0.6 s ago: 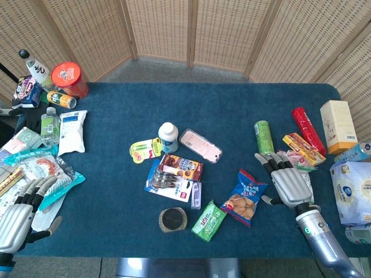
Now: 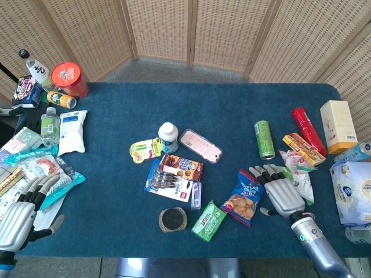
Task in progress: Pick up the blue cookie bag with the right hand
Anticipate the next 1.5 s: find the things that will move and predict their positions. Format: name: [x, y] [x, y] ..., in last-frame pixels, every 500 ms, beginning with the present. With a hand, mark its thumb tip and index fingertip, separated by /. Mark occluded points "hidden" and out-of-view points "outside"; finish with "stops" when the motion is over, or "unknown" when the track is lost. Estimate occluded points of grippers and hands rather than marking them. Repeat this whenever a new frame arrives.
blue cookie bag: [244, 197] [244, 197] [236, 199] [236, 188]
left hand: [63, 215]/[59, 176] [61, 217]/[58, 178] [54, 220]/[48, 179] [54, 219]/[47, 180]
right hand: [260, 209]/[250, 168] [252, 216]/[238, 178] [243, 212]/[229, 181] [243, 198]/[234, 171]

